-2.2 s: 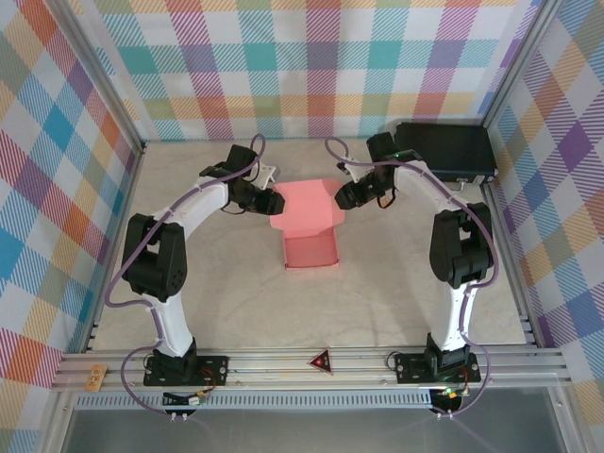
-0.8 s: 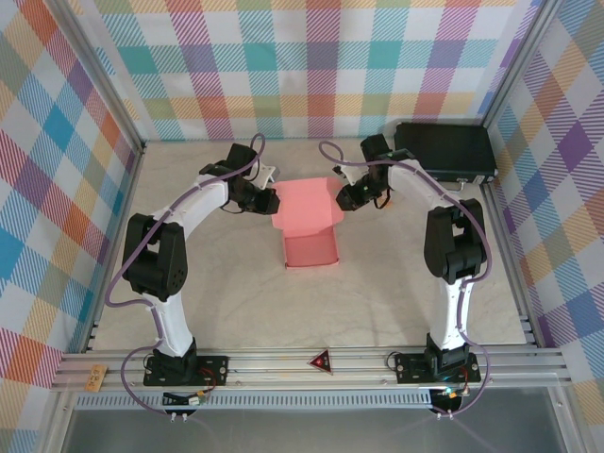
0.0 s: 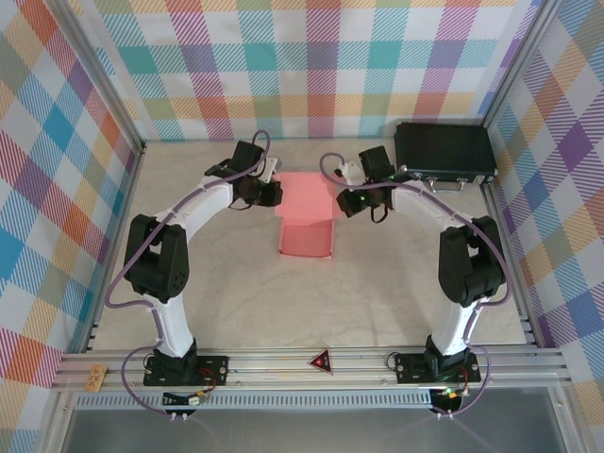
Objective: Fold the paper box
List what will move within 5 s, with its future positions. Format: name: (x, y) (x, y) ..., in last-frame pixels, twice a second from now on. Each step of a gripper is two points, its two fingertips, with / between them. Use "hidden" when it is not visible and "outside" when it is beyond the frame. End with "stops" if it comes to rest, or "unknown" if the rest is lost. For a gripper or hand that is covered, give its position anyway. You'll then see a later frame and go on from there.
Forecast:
robot's left gripper: (276, 198)/(278, 198) (276, 195)/(279, 195) (275, 194)/(279, 194) (272, 194)/(278, 194) (268, 193)/(281, 193) (271, 190)/(284, 191) (267, 190)/(281, 192) (265, 181)/(282, 183) (271, 188)/(285, 190) stops
robot's right gripper: (341, 203)/(341, 203) (340, 198)/(340, 198) (339, 198)/(339, 198) (340, 197)/(341, 196) (341, 196)/(342, 196) (338, 195)/(342, 193) (336, 196)/(346, 192) (336, 193)/(349, 188) (335, 200)/(346, 197) (337, 195)/(343, 193) (338, 196)/(342, 195)

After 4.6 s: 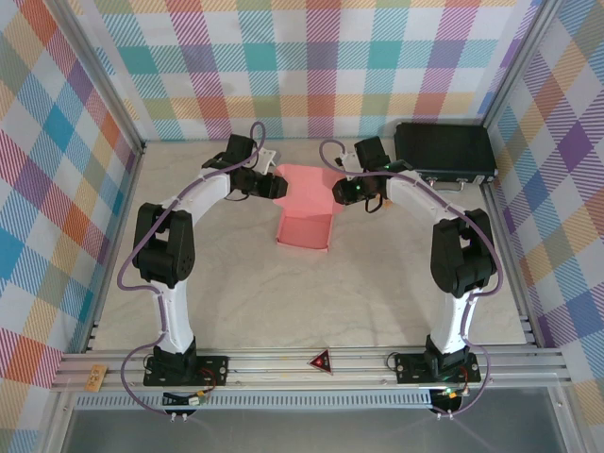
pink paper box: (308, 208) (308, 208) (307, 207) (304, 207) (302, 208) (301, 210) (300, 211) (300, 213) stops
robot's left gripper: (274, 188)/(285, 190) (276, 188)/(283, 189) (277, 187)/(281, 188) (275, 190)/(277, 190) (273, 194)/(275, 193) (271, 197)/(274, 197) (270, 200)/(275, 199) (274, 203)/(277, 203) (275, 205)/(276, 205) stops
robot's right gripper: (337, 195)/(343, 194) (339, 197)/(342, 196) (340, 196)/(341, 196) (336, 193)/(336, 193) (331, 195)/(331, 194) (328, 196)/(329, 196) (328, 198)/(329, 197) (327, 200)/(328, 200) stops

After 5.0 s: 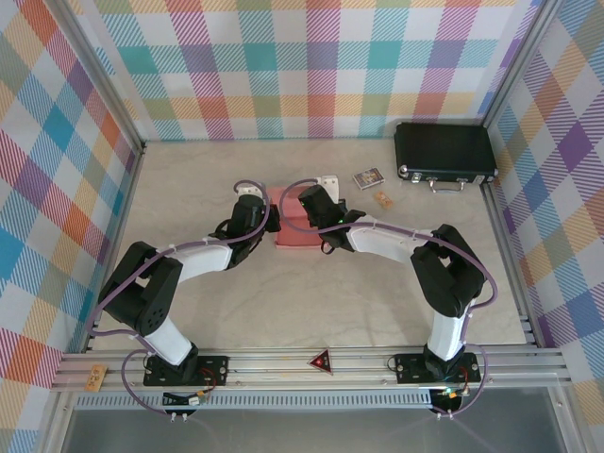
robot's left gripper: (273, 209)/(274, 209) (274, 209)/(275, 209) (274, 212)/(275, 212) (273, 216)/(275, 216) (274, 219)/(278, 219) (276, 220)/(279, 219) (276, 222)/(279, 222) (277, 225)/(282, 224) (269, 225)/(280, 223) (259, 215)/(275, 214) (269, 209)/(280, 209)

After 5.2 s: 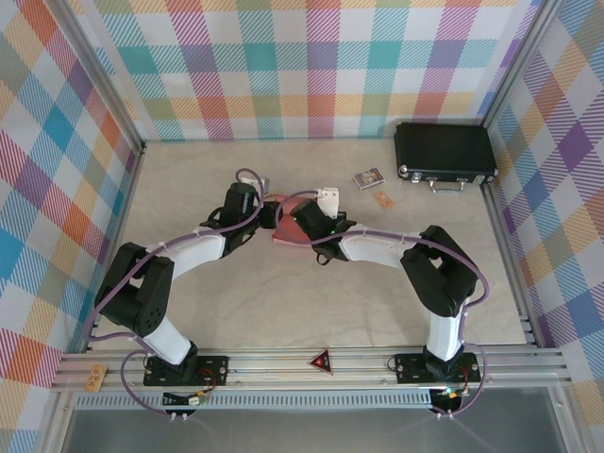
robot's left gripper: (271, 206)/(278, 207) (274, 209)/(279, 209) (276, 213)/(280, 212) (275, 224)/(280, 223) (271, 232)/(280, 231) (265, 230)/(278, 228) (233, 213)/(254, 210) (249, 190)/(267, 186) (266, 207)/(280, 203) (272, 218)/(283, 214) (278, 225)/(287, 221)
robot's right gripper: (329, 213)/(330, 213) (329, 213)/(329, 213) (329, 216)/(329, 216) (327, 223)/(333, 223) (328, 234)/(341, 233) (333, 239)/(351, 238) (359, 235)/(379, 236) (360, 189)/(380, 190) (326, 199)/(341, 198) (325, 209)/(335, 209) (326, 218)/(333, 219)

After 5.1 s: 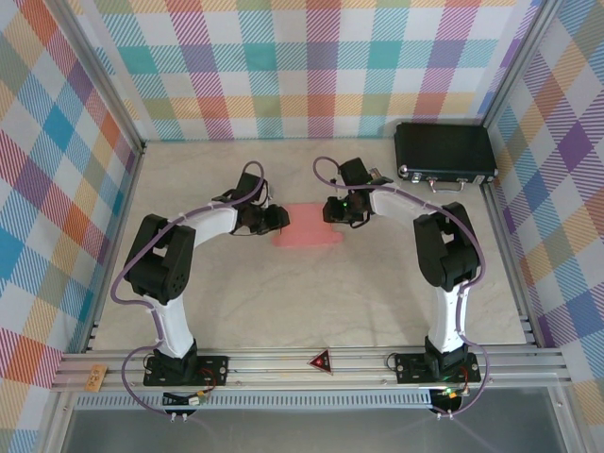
pink paper box: (306, 225) (302, 227) (291, 236) (288, 237) (288, 236) (288, 236) (288, 237) (295, 247) (299, 251) stops
robot's left gripper: (278, 226)/(287, 223) (275, 230)/(283, 227) (263, 246)/(271, 243) (266, 259)/(276, 254) (246, 233)/(263, 226) (254, 214)/(274, 212) (266, 219)/(282, 218) (271, 240)/(285, 235) (270, 246)/(285, 239) (273, 244)/(285, 240) (275, 244)/(284, 240)
robot's right gripper: (326, 219)/(332, 219) (322, 221)/(328, 221) (303, 220)/(309, 219) (299, 219)/(305, 217) (307, 209)/(317, 206) (319, 224)/(330, 222) (330, 242)/(343, 241) (328, 248)/(341, 251) (323, 243)/(337, 248) (316, 245)/(328, 252) (312, 247)/(321, 253)

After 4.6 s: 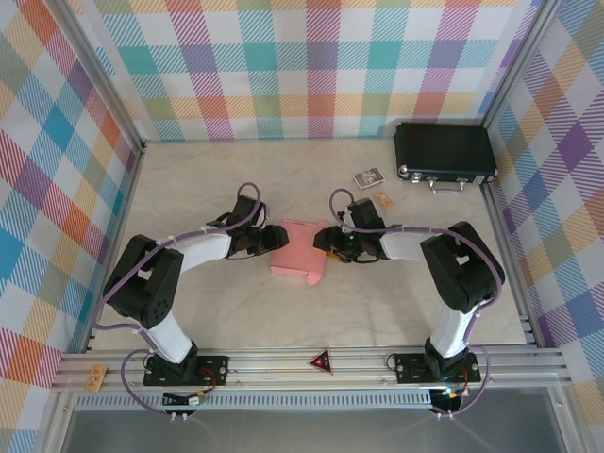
pink paper box: (299, 251) (299, 251) (299, 251) (300, 250) (301, 249) (301, 244) (303, 238) stops
robot's left gripper: (274, 244)/(285, 240) (275, 244)/(284, 240) (275, 244)/(284, 240) (276, 244)/(285, 240) (279, 243)/(287, 239) (282, 239)/(290, 235) (282, 238)/(291, 233) (285, 247)/(294, 242) (278, 246)/(289, 241) (277, 236)/(288, 231) (288, 229)/(298, 224)
robot's right gripper: (314, 245)/(326, 252) (312, 247)/(320, 253) (312, 247)/(320, 252) (310, 246)/(316, 251) (308, 246)/(314, 251) (309, 239)/(315, 244) (303, 226)/(310, 231) (294, 221)/(302, 225) (301, 208)/(312, 211) (309, 225)/(319, 229) (307, 235)/(315, 239)

